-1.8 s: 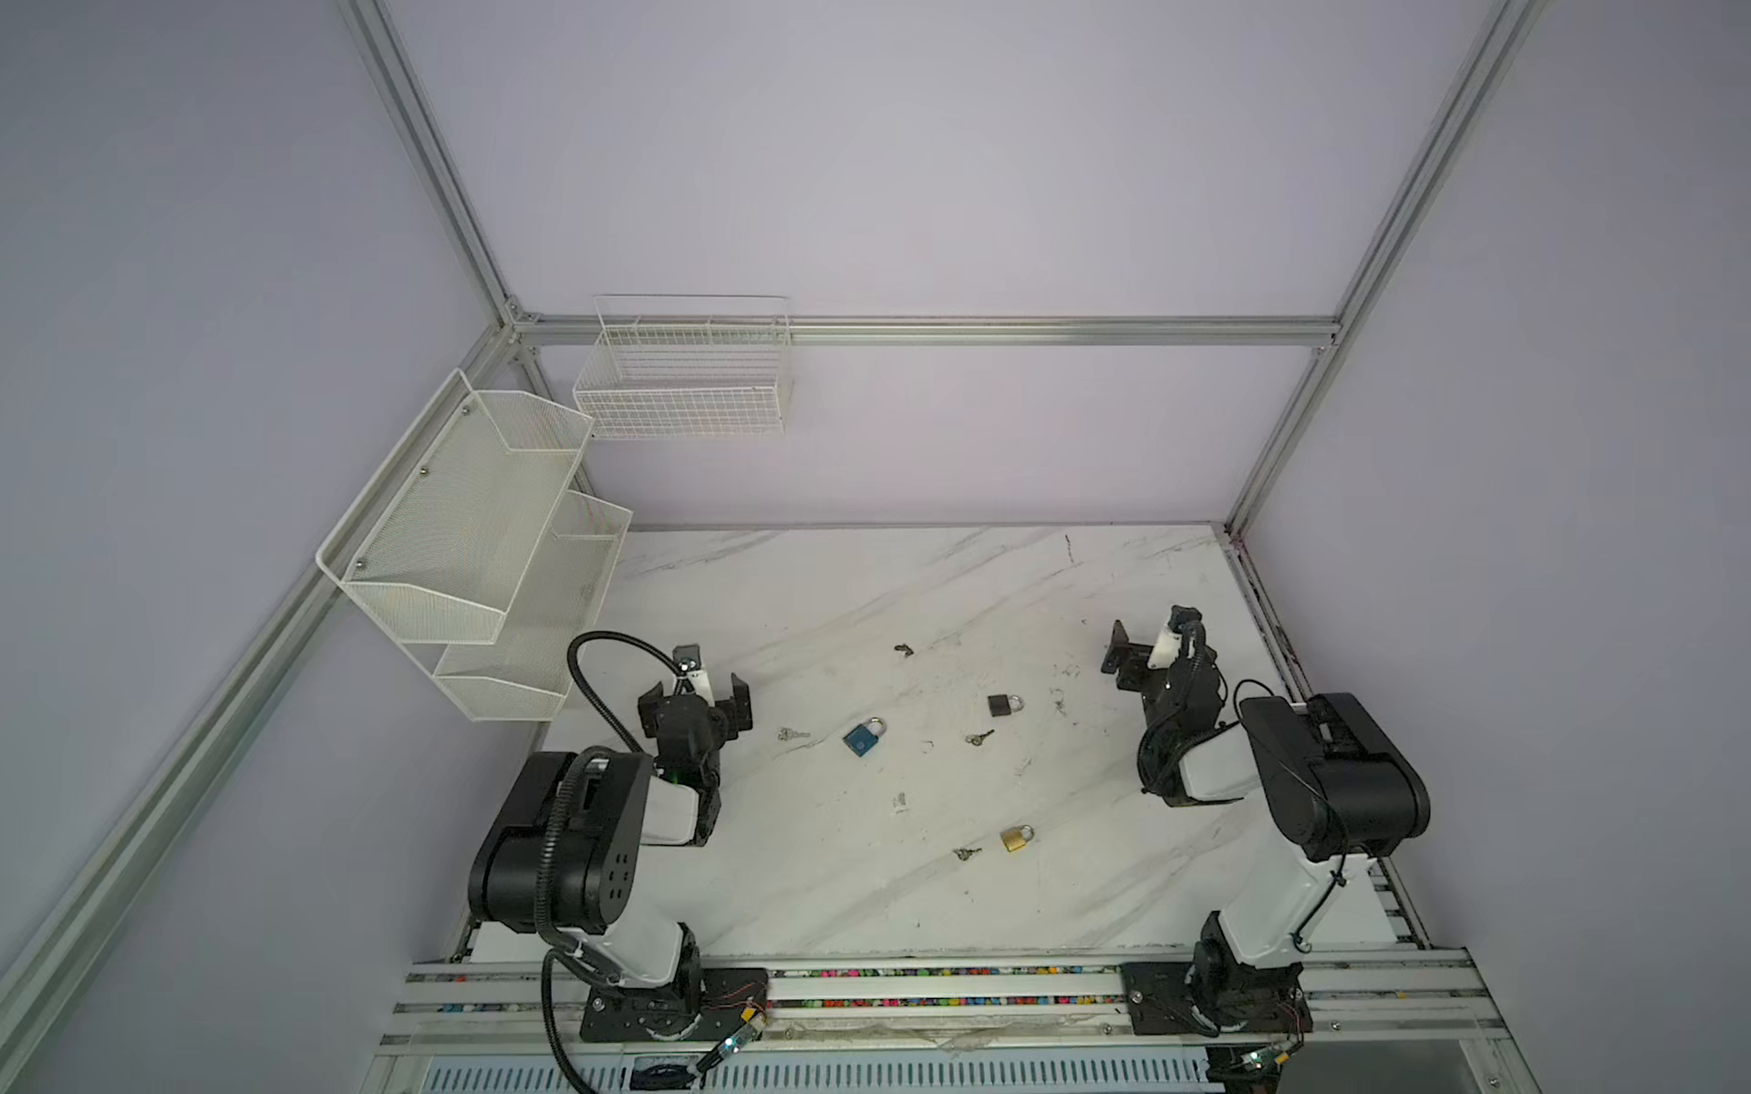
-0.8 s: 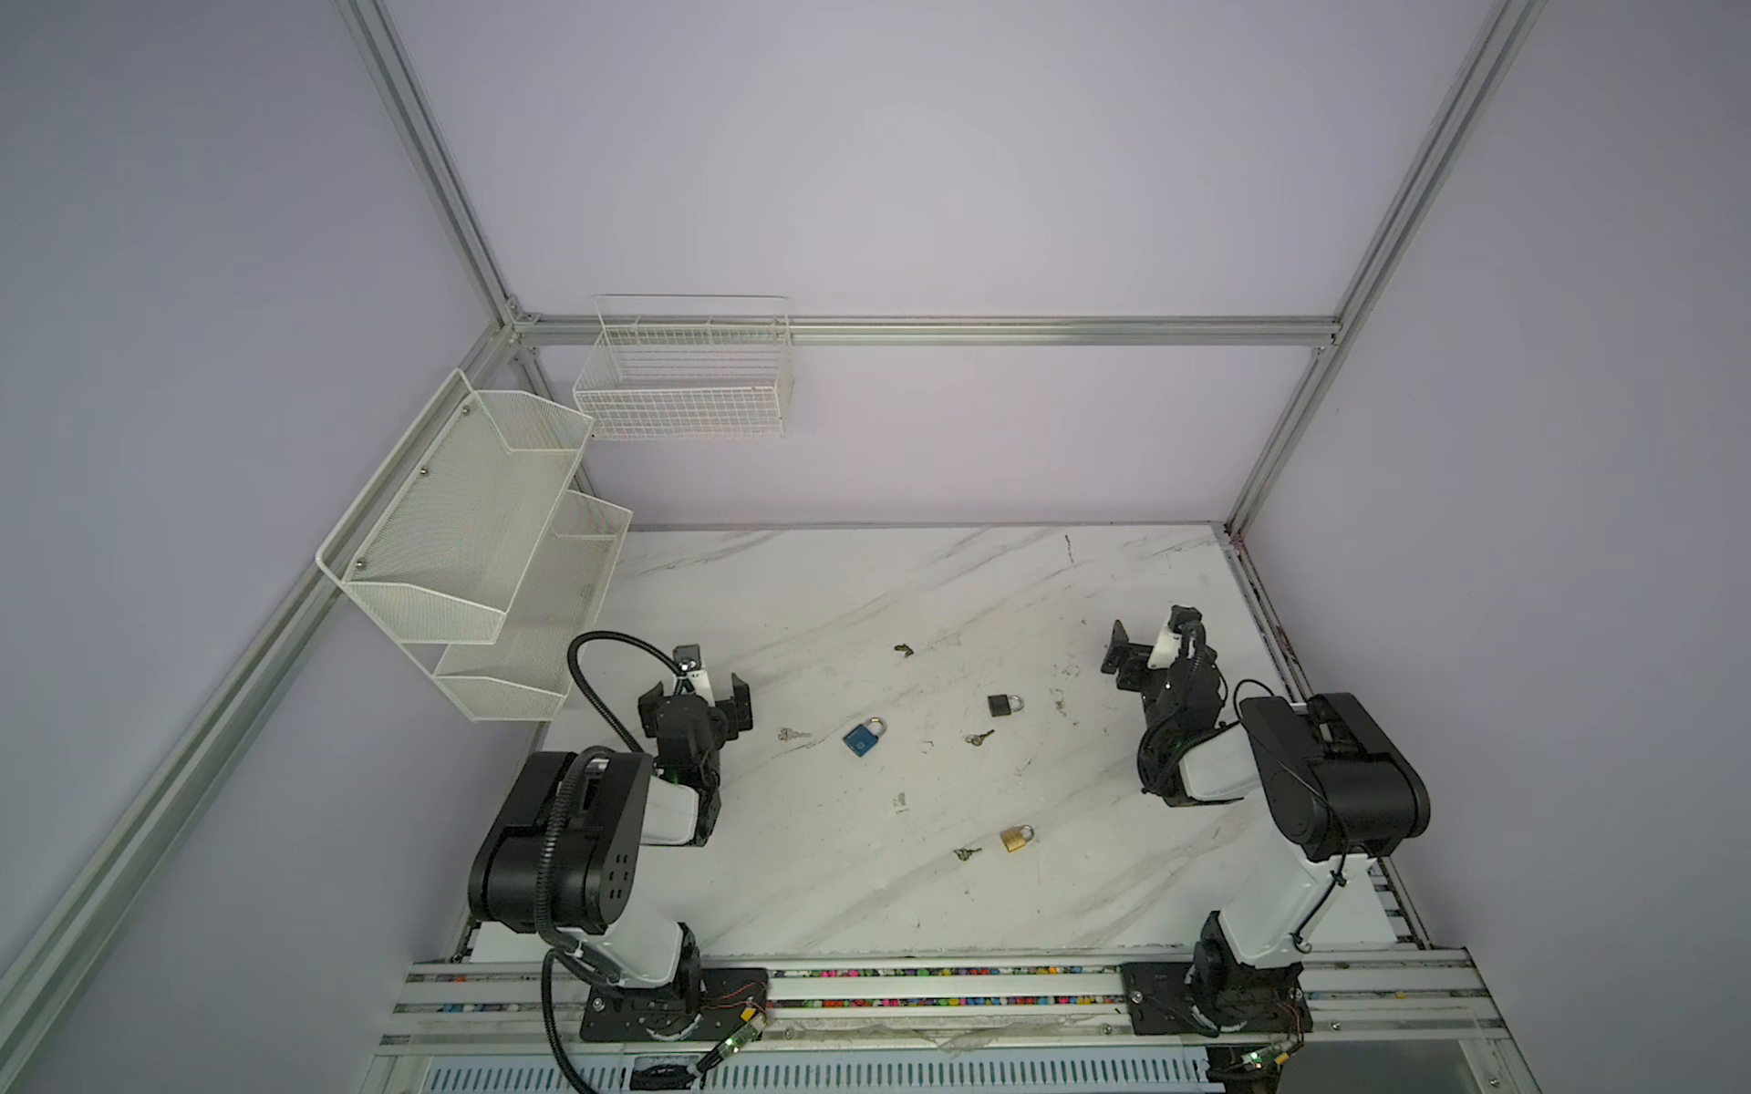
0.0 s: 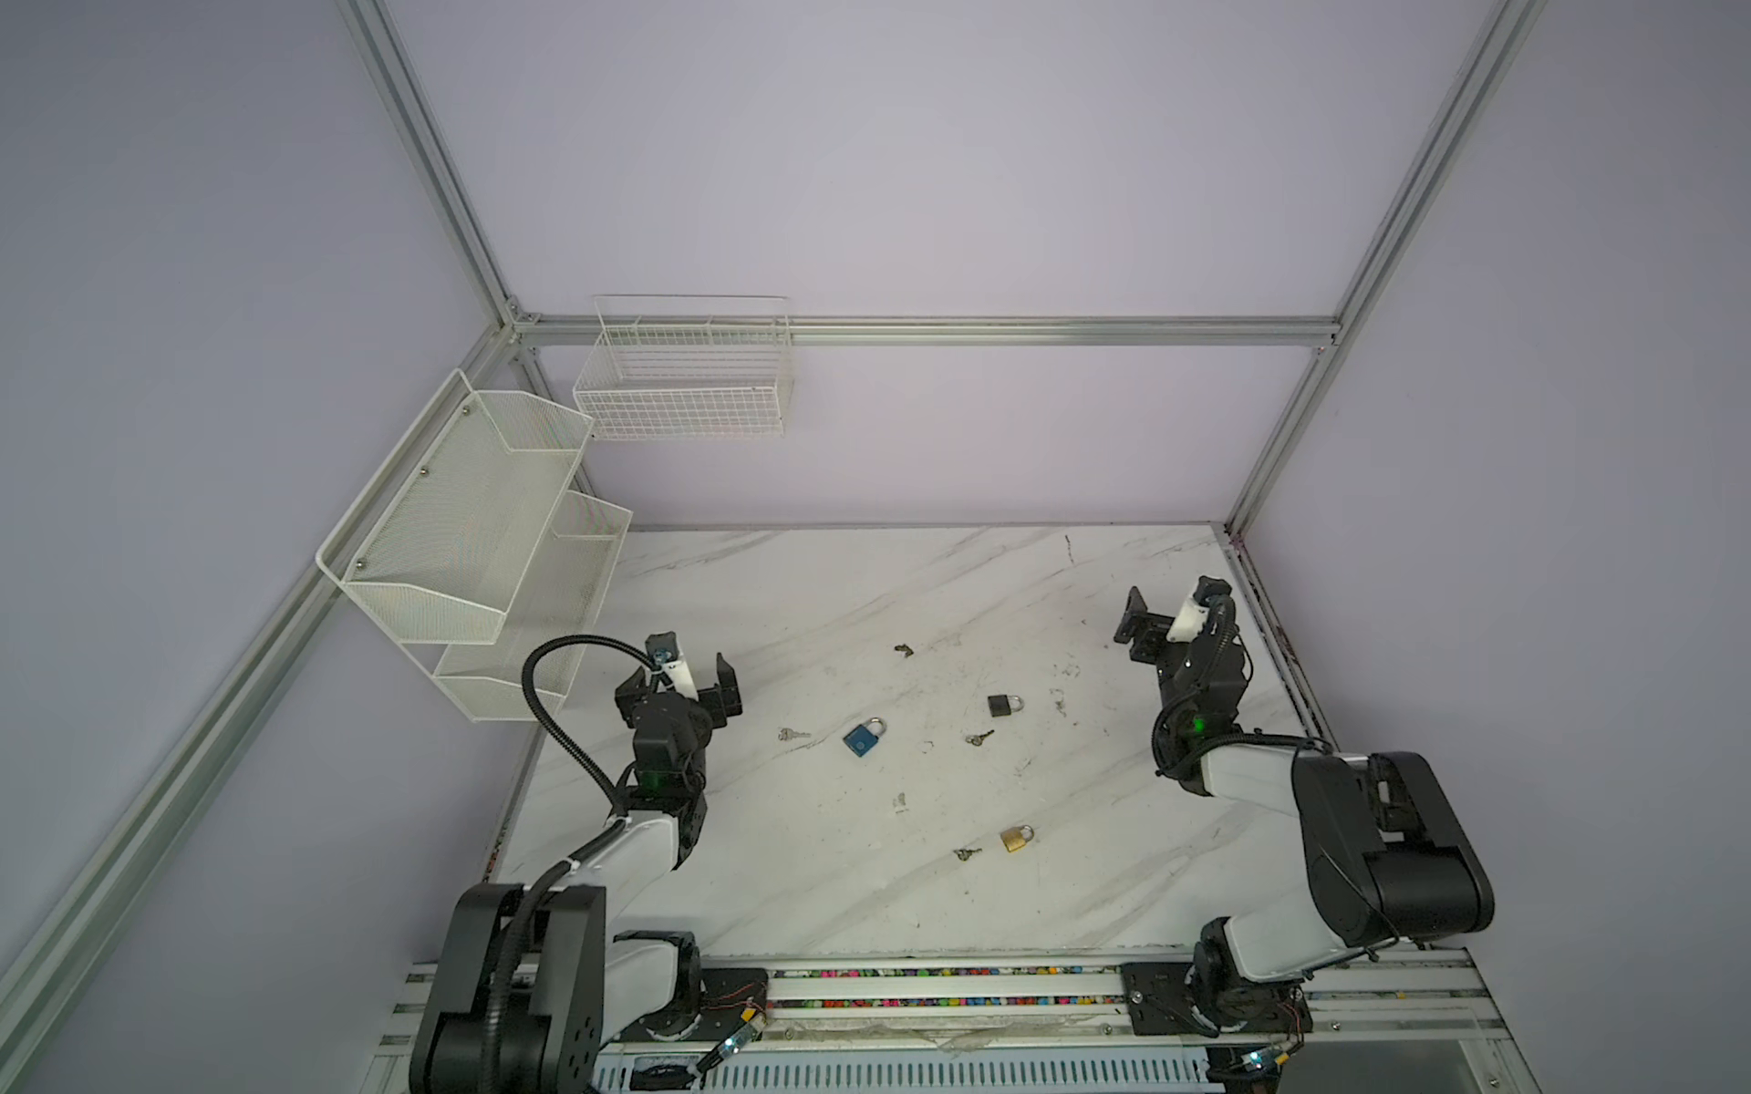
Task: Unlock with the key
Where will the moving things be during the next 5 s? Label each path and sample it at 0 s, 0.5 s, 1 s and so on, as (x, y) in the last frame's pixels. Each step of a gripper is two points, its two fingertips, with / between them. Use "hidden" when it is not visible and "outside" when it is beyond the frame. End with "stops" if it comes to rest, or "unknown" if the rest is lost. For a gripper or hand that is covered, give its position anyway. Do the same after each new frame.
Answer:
left gripper: (640, 665)/(719, 651) (687, 657)/(736, 649) (736, 655)/(759, 653) (801, 681)/(827, 689) (842, 697)/(871, 714) (847, 696)/(877, 717) (854, 687)/(886, 706) (866, 671)/(898, 686) (884, 659)/(914, 676) stops
right gripper: (1133, 585)/(1207, 591) (1100, 596)/(1148, 582) (1063, 615)/(1087, 584) (996, 694)/(1015, 660) (951, 742)/(969, 709) (947, 750)/(961, 718) (964, 762)/(972, 725) (986, 759)/(987, 715) (990, 736)/(990, 692) (979, 737)/(979, 695) (968, 738)/(968, 697)

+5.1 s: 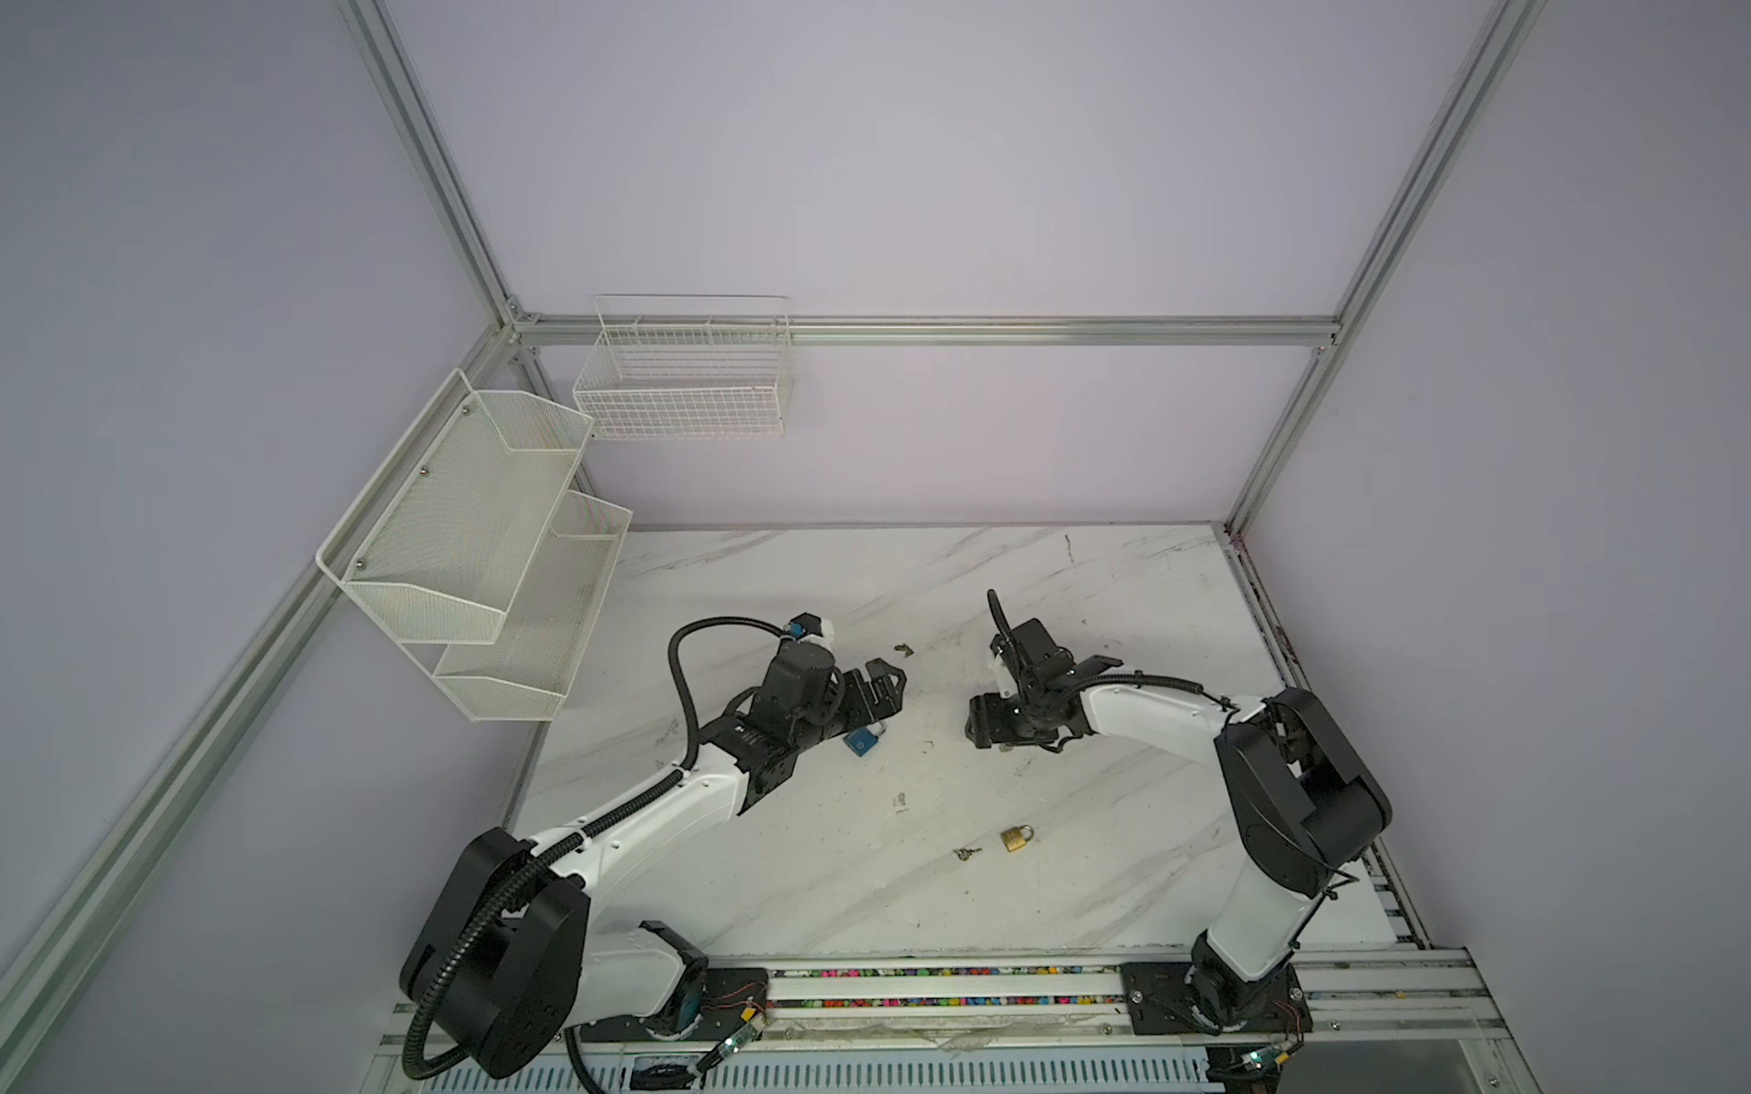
left gripper: (875, 659)/(906, 673) (878, 659)/(908, 676) (884, 665)/(914, 681) (884, 669)/(914, 685) (890, 673)/(919, 691) (898, 679)/(925, 698) (899, 682)/(927, 701) (900, 685)/(928, 705) (900, 686)/(928, 706) (844, 655)/(880, 669) (819, 628)/(861, 646)
right gripper: (971, 741)/(974, 700) (977, 747)/(985, 706) (966, 738)/(968, 700) (976, 758)/(978, 718) (976, 758)/(979, 717) (983, 750)/(980, 709) (990, 755)/(983, 720) (991, 761)/(982, 731) (988, 759)/(981, 740) (971, 727)/(966, 708) (933, 697)/(928, 683)

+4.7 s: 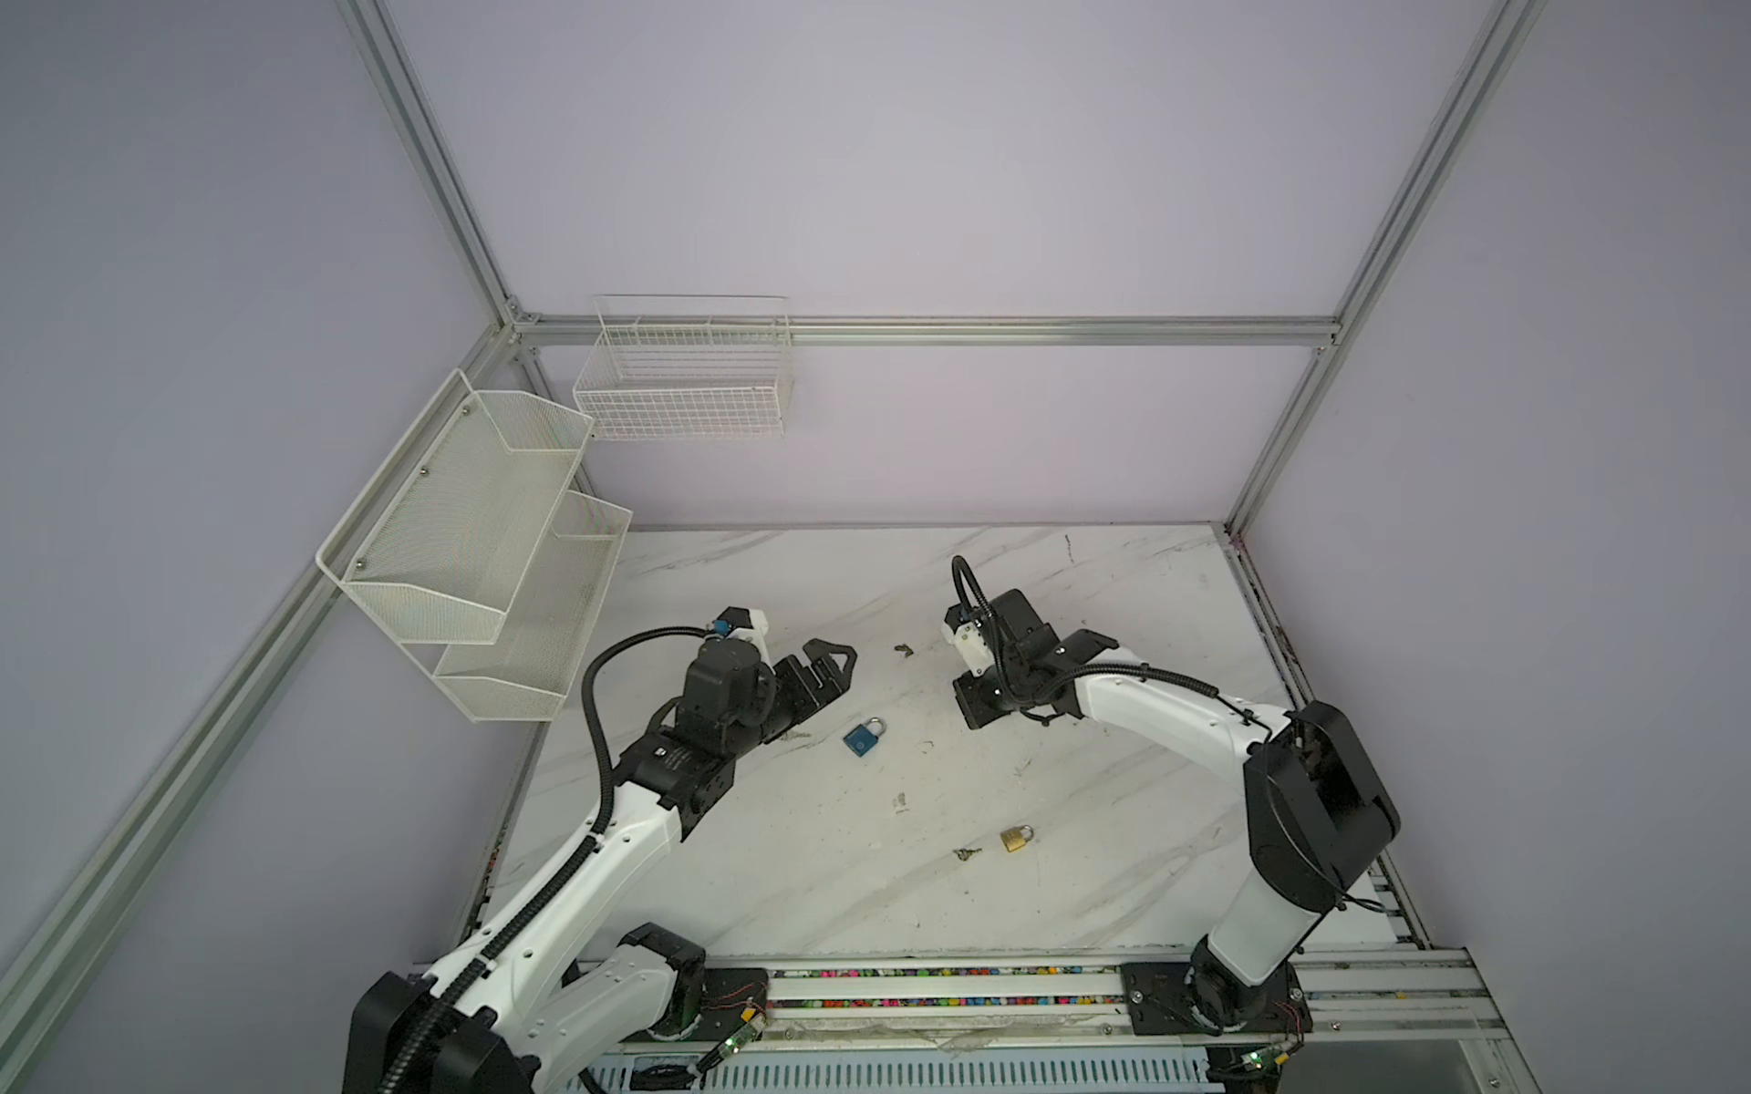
small dark key with ring: hidden hidden (875, 654) (873, 651) (872, 651) (872, 645) (894, 605) (952, 573) (986, 572) stops
left gripper: (815, 640)/(856, 651) (822, 620)/(865, 643) (835, 605)/(871, 639) (851, 600)/(873, 644) (852, 596)/(872, 645) (861, 592)/(870, 633) (893, 570)/(896, 577) (958, 535)/(960, 542) (995, 531)/(998, 539) stops
right gripper: (963, 711)/(958, 692) (912, 688)/(908, 677) (877, 670)/(875, 664) (875, 665)/(873, 659) (875, 665)/(873, 659) (879, 667)/(879, 655) (911, 652)/(926, 624) (973, 599)/(985, 580) (990, 576)/(1001, 562) stops

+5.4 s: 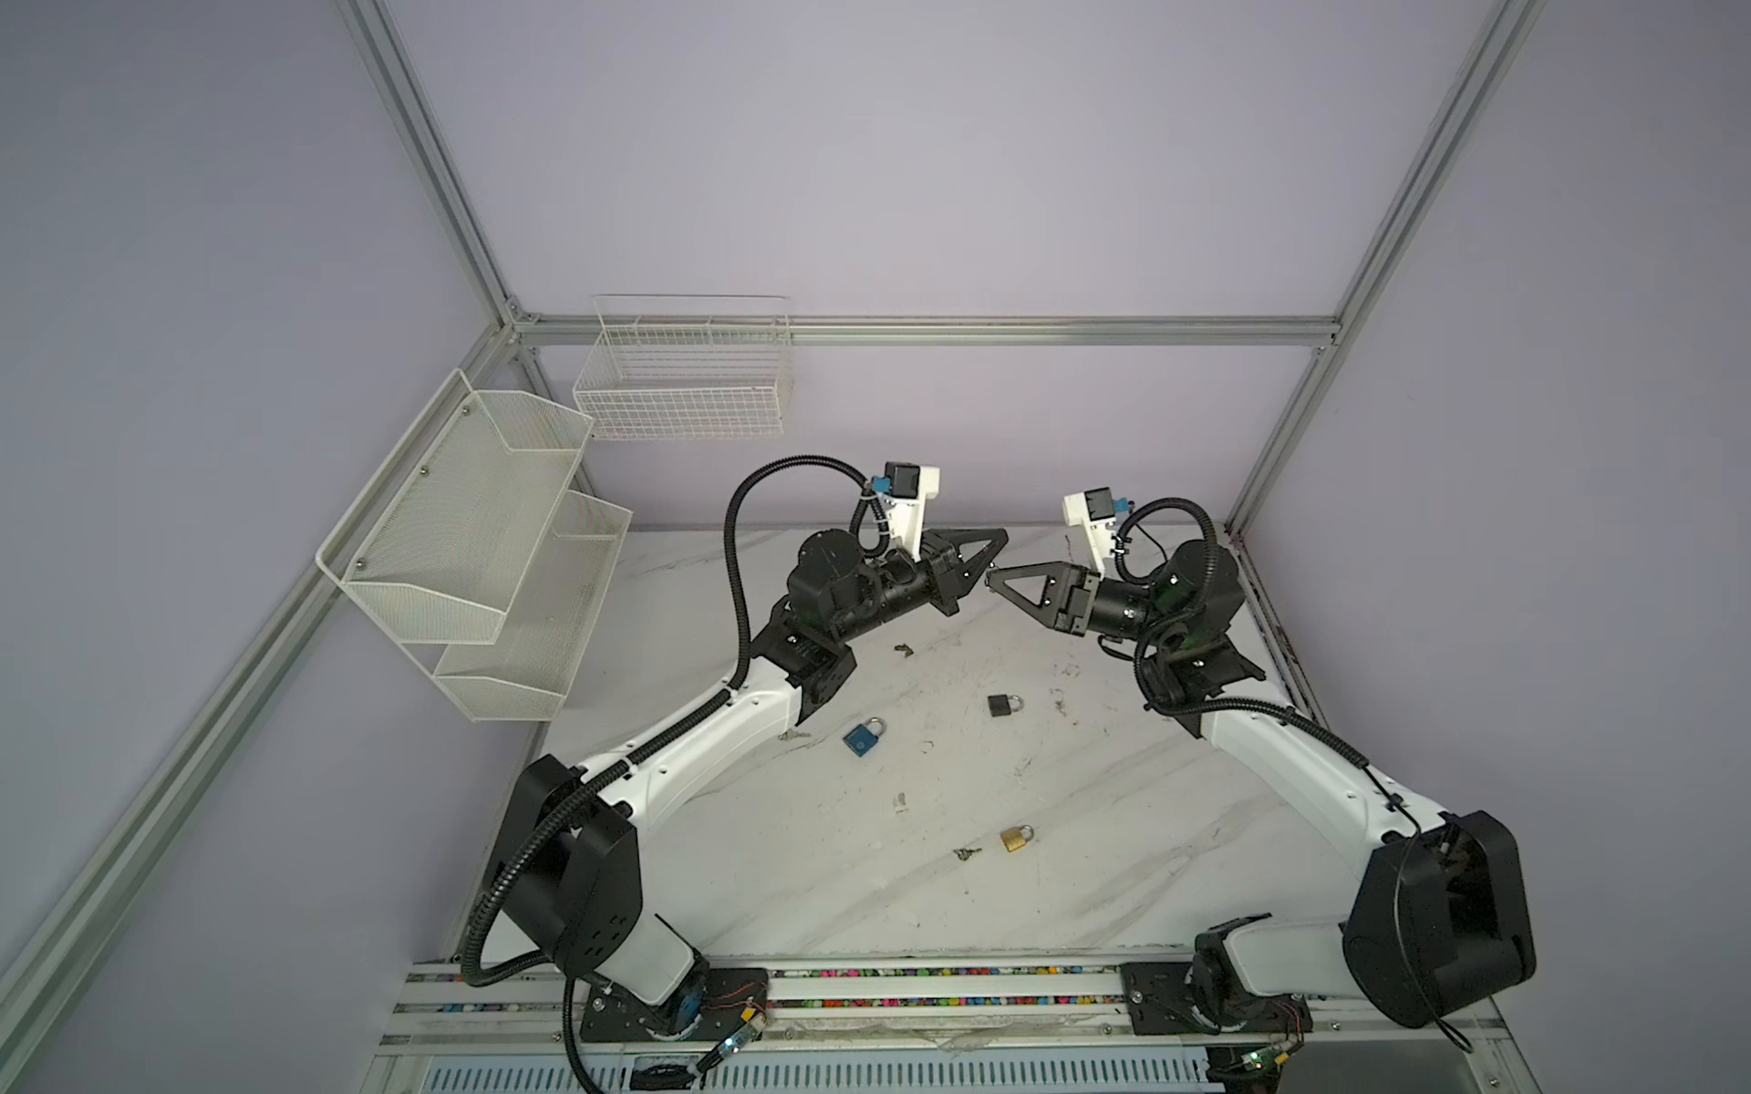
small dark key with ring: (990, 572) (990, 572) (988, 572) (988, 572) (1023, 566) (1061, 626) (1074, 636) (1078, 631) stops
left gripper: (1004, 533)/(1007, 539) (1010, 533)/(1012, 542) (1006, 533)/(1009, 542) (1001, 531)/(1007, 542) (977, 531)/(1004, 542) (966, 604)/(988, 624) (1007, 638)/(1019, 665) (1026, 673)/(1023, 707) (1037, 689)/(1023, 729) (1000, 718)/(1025, 740) (993, 725)/(1028, 737)
right gripper: (988, 580)/(990, 572) (988, 577)/(990, 572) (985, 580)/(988, 574) (985, 580)/(988, 574) (1018, 583)/(1020, 577) (1059, 645)/(1061, 640) (1071, 658)/(1071, 652) (1073, 653)/(1076, 647) stops

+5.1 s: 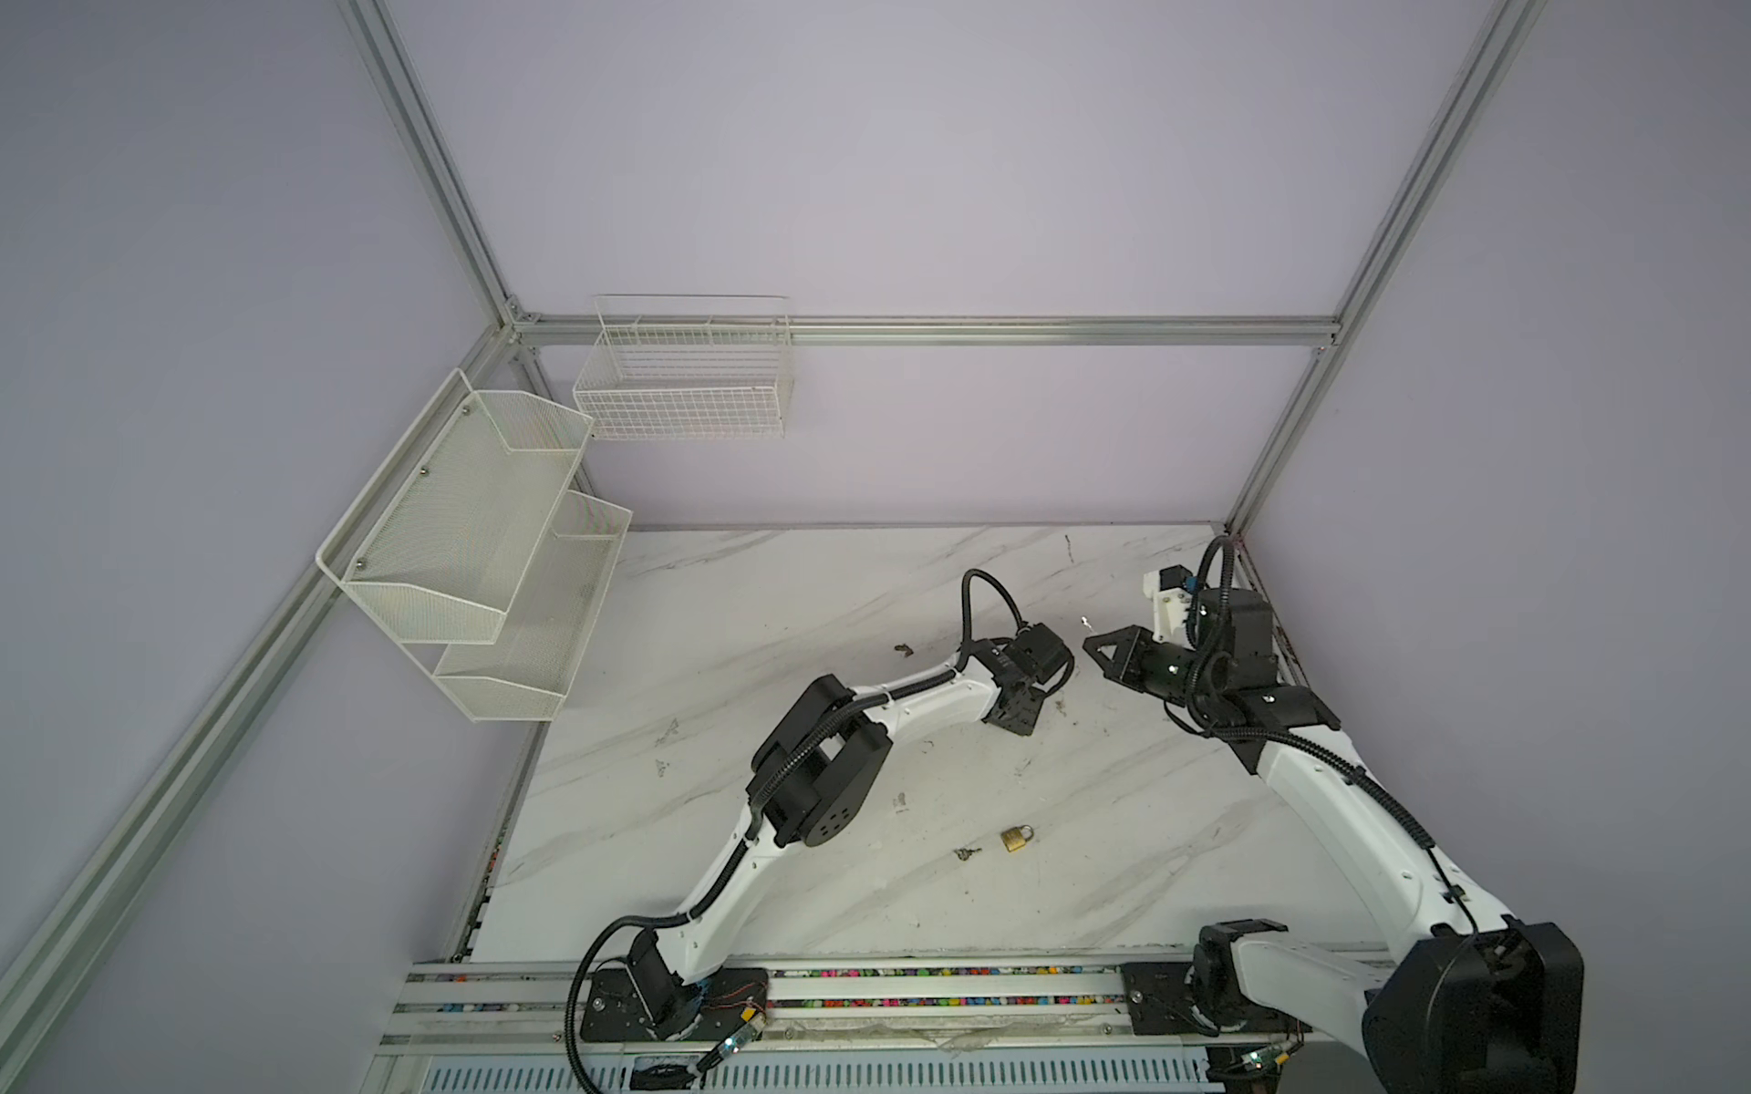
small dark key with ring: (1089, 624) (1089, 624) (1089, 624) (1073, 625) (1000, 649) (935, 673) (919, 681) (912, 679) (906, 677) stops
left gripper: (993, 725)/(1029, 736) (998, 719)/(1030, 731) (1003, 717)/(1024, 726) (969, 686)/(983, 690) (925, 659)/(936, 656) (910, 668)/(921, 660) (900, 670)/(911, 662) (894, 670)/(905, 662) (888, 670)/(899, 662) stops
right gripper: (1084, 645)/(1086, 640) (1084, 645)/(1086, 639) (1084, 643)/(1086, 638) (1069, 642)/(1072, 636) (1001, 668)/(1004, 660) (937, 692)/(940, 683) (919, 697)/(925, 689) (912, 694)/(918, 686) (906, 692)/(911, 683) stops

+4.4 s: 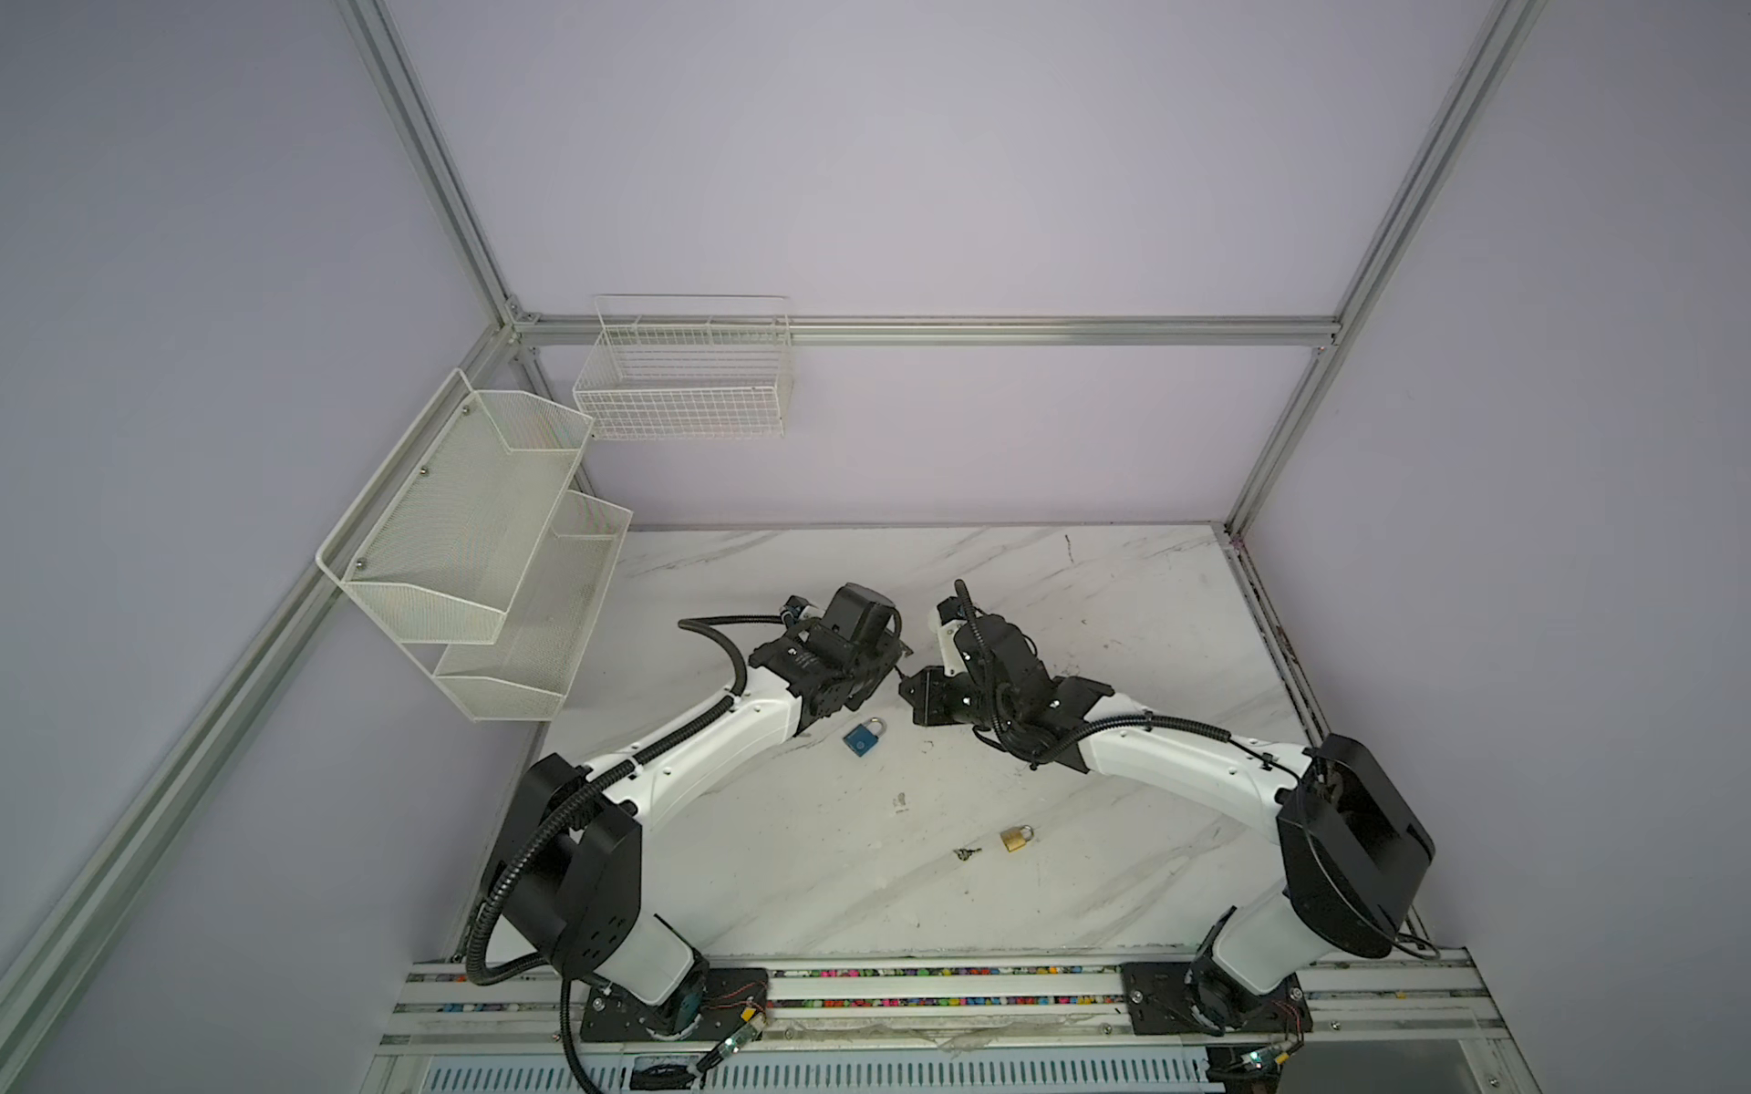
small dark key with ring: (900, 676) (896, 676) (892, 676) (889, 673) (885, 662) (873, 658) (857, 669) (851, 673) stops
left gripper: (884, 670)/(895, 662) (880, 671)/(891, 663) (876, 672)/(887, 664) (873, 673)/(884, 665) (864, 684)/(875, 676) (831, 675)/(843, 667) stops
right gripper: (900, 689)/(906, 681) (896, 688)/(902, 680) (892, 687)/(898, 679) (889, 684)/(895, 676) (885, 670)/(890, 662) (876, 674)/(882, 666) (860, 683)/(865, 675) (854, 686)/(859, 678) stops

